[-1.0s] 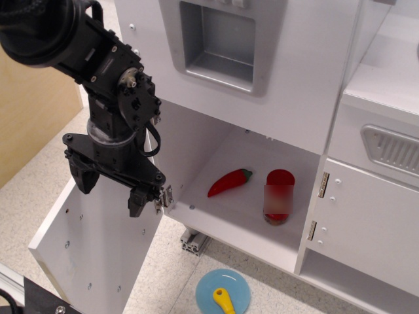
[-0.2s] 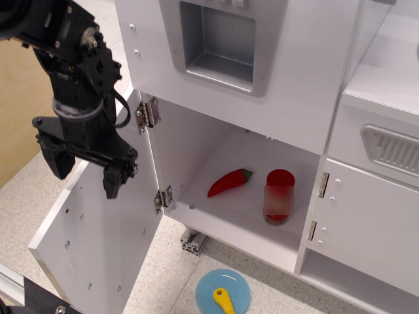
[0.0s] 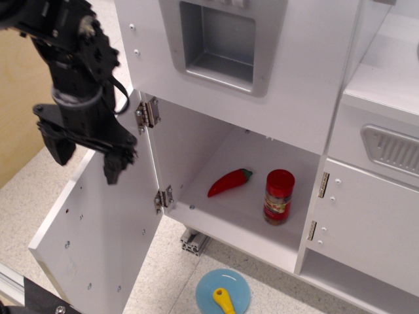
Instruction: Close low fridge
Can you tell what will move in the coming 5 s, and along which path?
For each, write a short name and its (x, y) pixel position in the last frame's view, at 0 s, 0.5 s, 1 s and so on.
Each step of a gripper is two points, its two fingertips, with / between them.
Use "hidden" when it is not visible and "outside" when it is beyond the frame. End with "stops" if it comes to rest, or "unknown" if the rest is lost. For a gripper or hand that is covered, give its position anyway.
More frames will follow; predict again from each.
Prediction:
white lower fridge door: (105, 221) (105, 221) (113, 226) (167, 227) (181, 217) (181, 217) (181, 217) (203, 207) (221, 195) (225, 189) (228, 185)
black robot gripper: (63, 164)/(111, 183) (77, 158)/(123, 173) (89, 160)/(138, 175) (129, 172)/(176, 185) (128, 154)/(178, 167) (93, 200)/(138, 220) (102, 211)/(145, 228) (139, 201)/(183, 214) (174, 193)/(217, 204) (184, 193)/(226, 203) (189, 196)/(232, 206)

